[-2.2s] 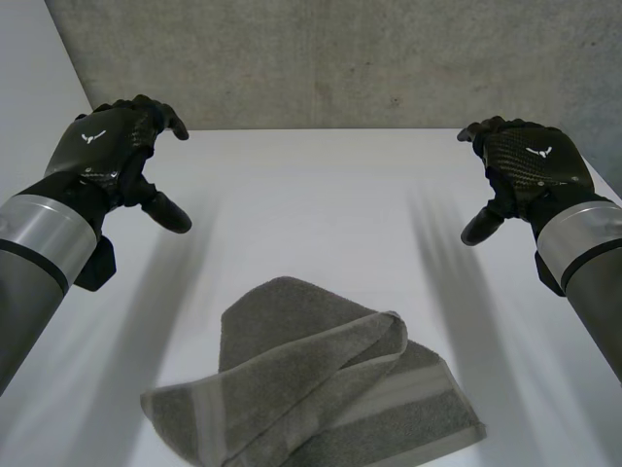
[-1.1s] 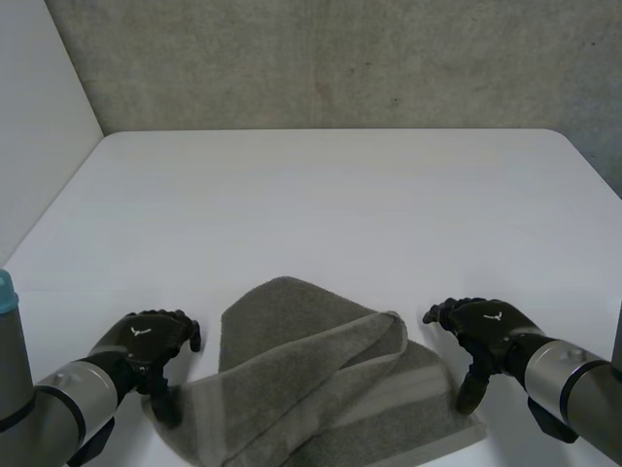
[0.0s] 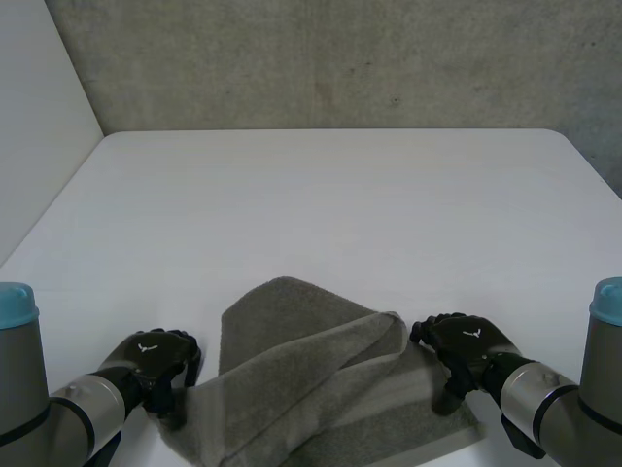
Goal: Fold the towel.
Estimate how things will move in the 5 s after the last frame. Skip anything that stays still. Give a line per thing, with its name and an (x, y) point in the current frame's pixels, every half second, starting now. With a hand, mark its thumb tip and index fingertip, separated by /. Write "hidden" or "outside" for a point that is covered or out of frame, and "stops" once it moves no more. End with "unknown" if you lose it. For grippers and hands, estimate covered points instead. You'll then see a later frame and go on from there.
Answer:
gray towel: (309, 387) (304, 383) (297, 376) (290, 370) (282, 362) (279, 360) (272, 243) (264, 185) (260, 236) (257, 245) (256, 248)
left robot hand: (177, 423)/(190, 384) (171, 403)/(181, 368) (161, 368)/(168, 340) (151, 334)/(155, 311) (151, 296)/(158, 279) (154, 279)/(162, 264) (157, 270)/(164, 258) (121, 208)/(133, 188) (110, 210)/(121, 189) (90, 212)/(101, 192) (85, 217)/(95, 196)
right robot hand: (440, 409)/(414, 340) (424, 399)/(397, 334) (398, 389)/(371, 323) (372, 379)/(346, 312) (358, 353)/(344, 320) (356, 347)/(343, 322) (357, 347)/(342, 322) (340, 233)/(313, 209) (359, 259)/(338, 218) (391, 303)/(379, 232) (377, 325)/(368, 265)

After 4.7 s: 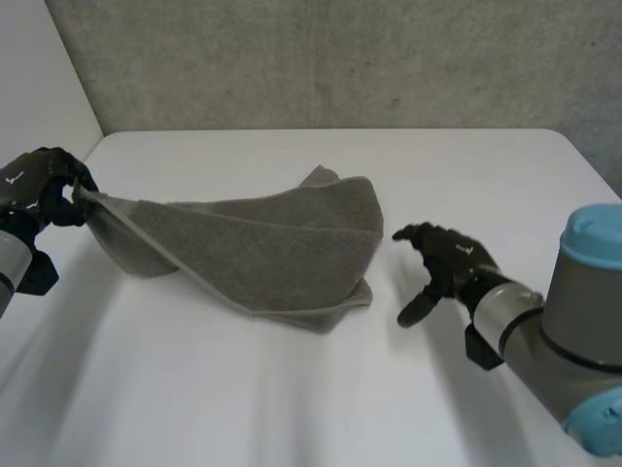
gray towel: (256, 248) (256, 248) (231, 223) (254, 240) (276, 257) (290, 268) stops
left robot hand: (83, 213)/(93, 193) (87, 219)/(96, 198) (78, 196)/(89, 176) (87, 213)/(98, 195) (97, 231)/(107, 214) (103, 241)/(112, 225) stops
right robot hand: (403, 321)/(396, 237) (360, 328)/(350, 283) (366, 219)/(359, 195) (391, 259)/(378, 229) (416, 298)/(397, 263) (438, 322)/(416, 283) (457, 323)/(433, 282) (476, 324)/(450, 280) (475, 320)/(452, 281) (469, 314)/(450, 283) (464, 308)/(448, 284)

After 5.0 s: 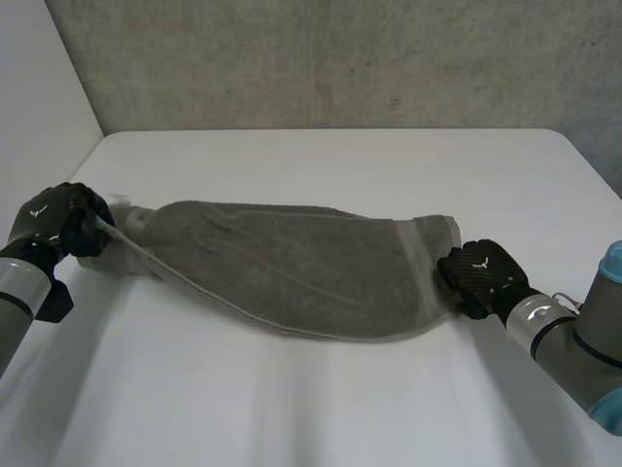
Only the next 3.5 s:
gray towel: (288, 266) (272, 231) (290, 210) (316, 109) (312, 181) (314, 217) (319, 229) (324, 242)
left robot hand: (103, 241)/(112, 225) (74, 172)/(87, 153) (43, 60)/(60, 35) outside (149, 240)/(157, 227) (148, 231)/(157, 217) (148, 216)/(156, 200) (147, 201)/(155, 183)
right robot hand: (464, 308)/(448, 284) (502, 193)/(493, 173) (581, 107)/(570, 91) outside (462, 259)/(447, 243) (472, 250)/(459, 233) (490, 235)/(478, 217) (507, 220)/(497, 200)

